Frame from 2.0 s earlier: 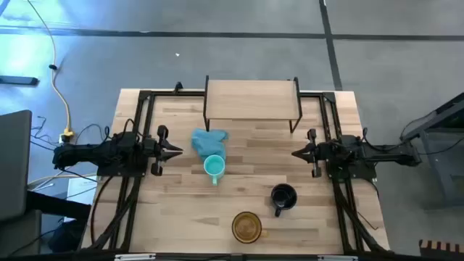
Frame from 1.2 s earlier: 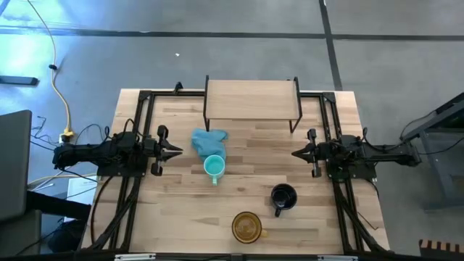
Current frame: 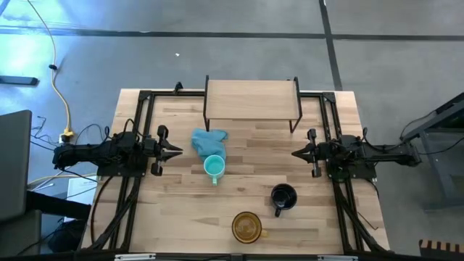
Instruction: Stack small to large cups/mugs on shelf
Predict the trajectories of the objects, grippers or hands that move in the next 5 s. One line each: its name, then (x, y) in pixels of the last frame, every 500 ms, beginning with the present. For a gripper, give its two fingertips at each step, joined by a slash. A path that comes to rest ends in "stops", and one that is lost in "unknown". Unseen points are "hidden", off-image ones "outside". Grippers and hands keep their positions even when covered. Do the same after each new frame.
robot's left gripper: (183, 151)/(182, 153) (183, 151)/(182, 153) (183, 151)/(182, 153) (180, 147)/(180, 149) (180, 147)/(179, 149) (179, 140)/(179, 142) (180, 140)/(180, 141) (182, 145)/(182, 145) (181, 148)/(180, 149) (181, 146)/(181, 147) (178, 149)/(177, 150)
robot's right gripper: (291, 154)/(291, 154) (291, 154)/(291, 154) (293, 153)/(293, 153) (294, 151)/(294, 151) (292, 150)/(292, 150) (293, 149)/(293, 149) (291, 151)/(291, 151) (293, 148)/(293, 148) (302, 144)/(300, 140) stops

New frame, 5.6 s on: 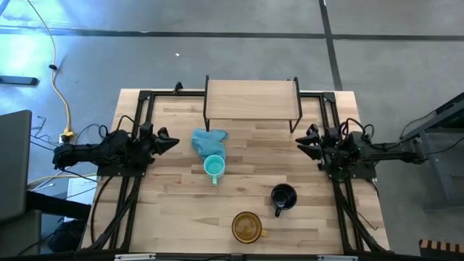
robot's left gripper: (179, 141)/(179, 142) (181, 149)/(180, 150) (185, 152)/(184, 153) (186, 155)/(186, 156) (186, 157)/(185, 158) stops
robot's right gripper: (297, 145)/(295, 140) (297, 144)/(295, 139) (292, 145)/(290, 140) (270, 148)/(269, 142) (246, 156)/(246, 151) (225, 159)/(225, 154) (214, 165)/(214, 160) (213, 159)/(214, 154) (214, 159)/(214, 154) (213, 160)/(214, 155) (213, 158)/(213, 158)

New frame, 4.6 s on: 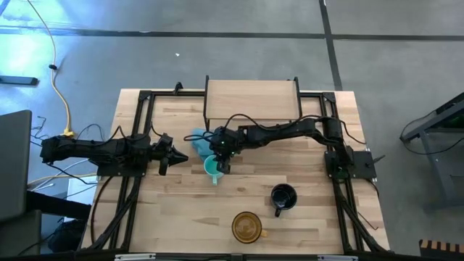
turquoise mug: (215, 167) (214, 170) (214, 173) (215, 162) (219, 135) (222, 116) (223, 108) (224, 100) stops
robot's right gripper: (213, 160)/(214, 155) (213, 158)/(213, 158) (213, 160)/(213, 160) (212, 151)/(212, 151) (221, 120)/(221, 120) (224, 96)/(224, 96) (226, 81)/(226, 81) (227, 80)/(227, 80) (224, 82)/(224, 82) (224, 83)/(224, 83) (223, 86)/(223, 86)

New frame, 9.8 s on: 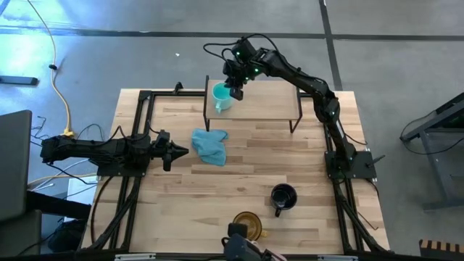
robot's right gripper: (225, 87)/(225, 84) (224, 84)/(224, 83) (222, 83)/(222, 82) (222, 84)/(222, 83) (221, 84)/(221, 83) (221, 85)/(221, 82) (219, 87)/(219, 84) (225, 87)/(225, 83) (248, 103)/(247, 99) (259, 120)/(257, 117) (267, 124)/(264, 121)

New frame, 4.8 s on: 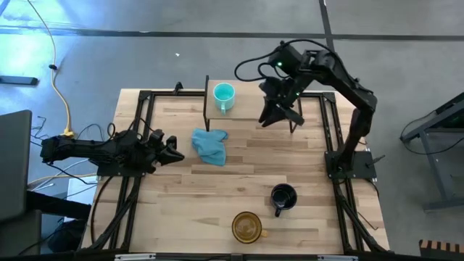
robot's left gripper: (184, 158)/(184, 159) (184, 157)/(183, 158) (181, 157)/(180, 158) (182, 164)/(181, 165) (185, 167)/(184, 168) (208, 177)/(207, 178) (242, 183)/(242, 185) (261, 177)/(261, 179) (264, 184)/(264, 186) (260, 185)/(260, 187) (260, 183)/(260, 185)
robot's right gripper: (264, 126)/(261, 123) (279, 120)/(278, 119) (310, 117)/(309, 116) (320, 123)/(319, 122) (306, 132)/(306, 131) (297, 136)/(296, 135) (299, 133)/(299, 132) (311, 133)/(311, 132) (314, 147)/(314, 146) (321, 163)/(321, 162) (316, 166)/(316, 165)

